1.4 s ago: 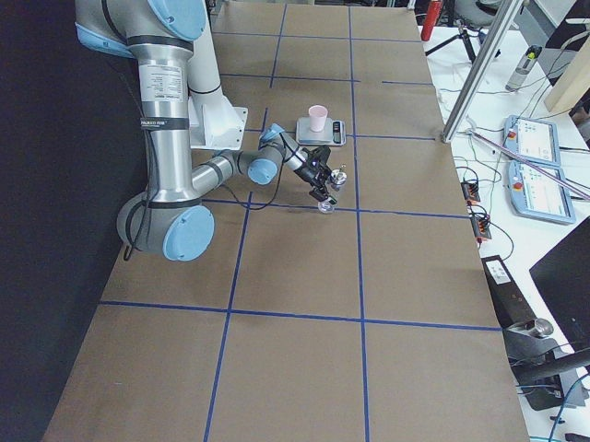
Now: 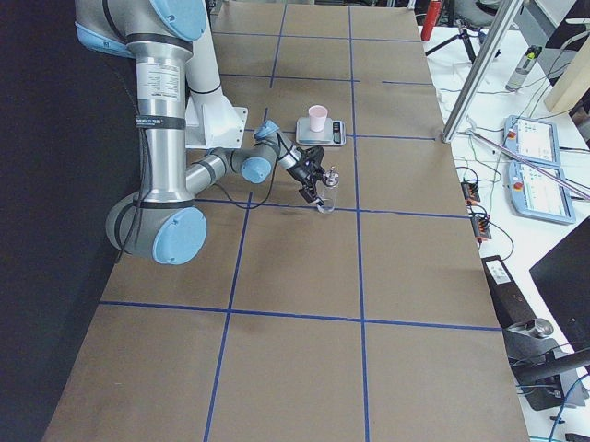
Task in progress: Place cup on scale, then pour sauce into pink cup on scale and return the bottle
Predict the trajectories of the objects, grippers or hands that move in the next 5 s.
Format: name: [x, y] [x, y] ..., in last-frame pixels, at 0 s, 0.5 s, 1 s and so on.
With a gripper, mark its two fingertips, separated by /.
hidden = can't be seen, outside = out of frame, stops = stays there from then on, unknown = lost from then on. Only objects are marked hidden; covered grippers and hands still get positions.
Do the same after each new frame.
robot's right gripper: [328, 188]/[323, 205] [313, 188]/[308, 205] [299, 180]/[293, 197] [272, 166]/[266, 182] [273, 141]/[265, 158] [299, 127]/[294, 145] [334, 162]/[336, 184] [351, 221]/[358, 249] [348, 264]/[354, 295] [336, 276]/[340, 308] [329, 281]/[332, 313]

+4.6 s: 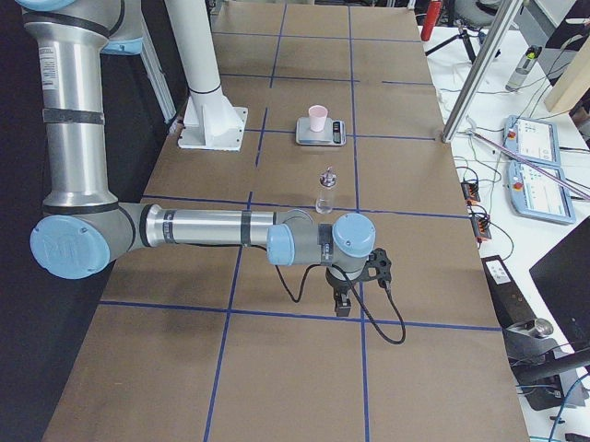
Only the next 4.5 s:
robot's right gripper: [334, 277]/[338, 309] [327, 282]/[330, 314] [327, 281]/[330, 313] [329, 280]/[332, 312] [330, 279]/[332, 312] [330, 279]/[333, 312] [329, 281]/[331, 313] stops

